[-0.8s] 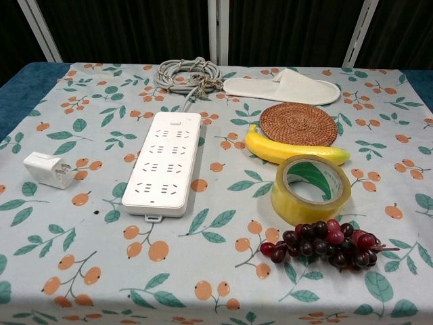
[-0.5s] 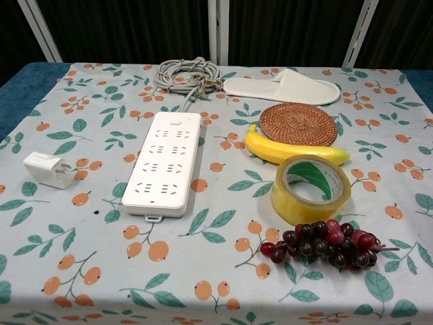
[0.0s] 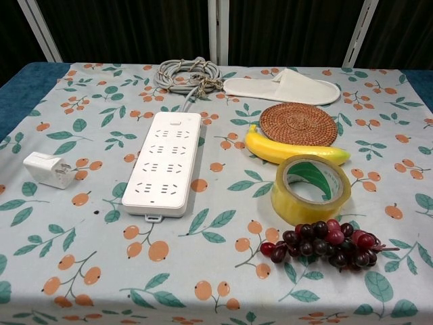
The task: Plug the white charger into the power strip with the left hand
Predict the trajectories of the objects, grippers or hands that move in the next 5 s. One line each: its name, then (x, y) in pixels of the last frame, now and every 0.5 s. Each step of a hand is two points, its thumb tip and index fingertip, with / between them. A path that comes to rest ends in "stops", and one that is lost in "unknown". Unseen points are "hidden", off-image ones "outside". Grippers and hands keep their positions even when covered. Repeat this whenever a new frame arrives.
white charger: (49, 170) (49, 170) (50, 170) (54, 171) (61, 172) (70, 172) (89, 171) (103, 172) stops
left robot hand: outside (27, 154)/(46, 80) (29, 162)/(50, 88) (34, 173)/(60, 99) (40, 171)/(68, 96) (50, 162)/(76, 86) (69, 160)/(98, 83) (83, 162)/(116, 83) (76, 174)/(105, 118) (93, 181)/(115, 144) (104, 181)/(119, 155)

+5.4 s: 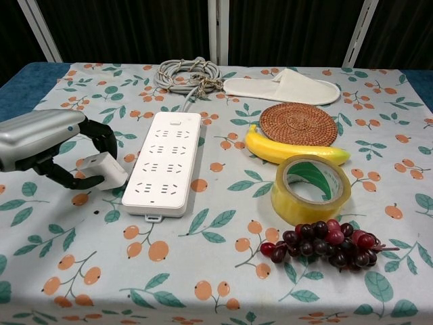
white charger: (104, 171) (111, 131) (142, 108) (152, 110) (153, 116) (156, 119) (156, 120) (156, 121) (154, 123) stops
left robot hand: (104, 179)/(115, 158) (111, 139)/(123, 118) (143, 115)/(155, 96) (154, 116)/(166, 98) (155, 122)/(167, 103) (158, 125)/(170, 108) (160, 127)/(171, 109) (161, 130)/(172, 112) (155, 133)/(176, 105) (120, 113)/(146, 64) outside

